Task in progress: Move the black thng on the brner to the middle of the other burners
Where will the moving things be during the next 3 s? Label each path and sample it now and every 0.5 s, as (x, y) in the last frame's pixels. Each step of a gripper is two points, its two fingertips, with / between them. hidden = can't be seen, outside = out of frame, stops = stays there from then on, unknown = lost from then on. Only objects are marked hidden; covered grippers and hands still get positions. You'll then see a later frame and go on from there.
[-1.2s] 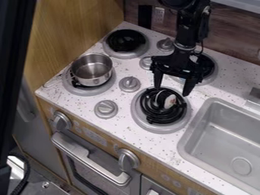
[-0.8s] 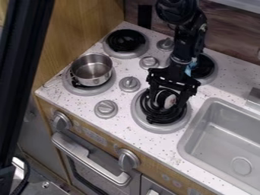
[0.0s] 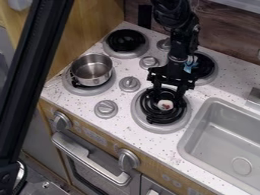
black sushi roll: (166, 101) (156, 86) (146, 70) (140, 67) (139, 70) stops
robot gripper: (156, 99)/(176, 104) (148, 84)/(165, 87) (140, 68)/(153, 71) (132, 64)/(147, 67) (128, 62)/(149, 66) (133, 54)/(158, 57) (142, 51)/(168, 57)

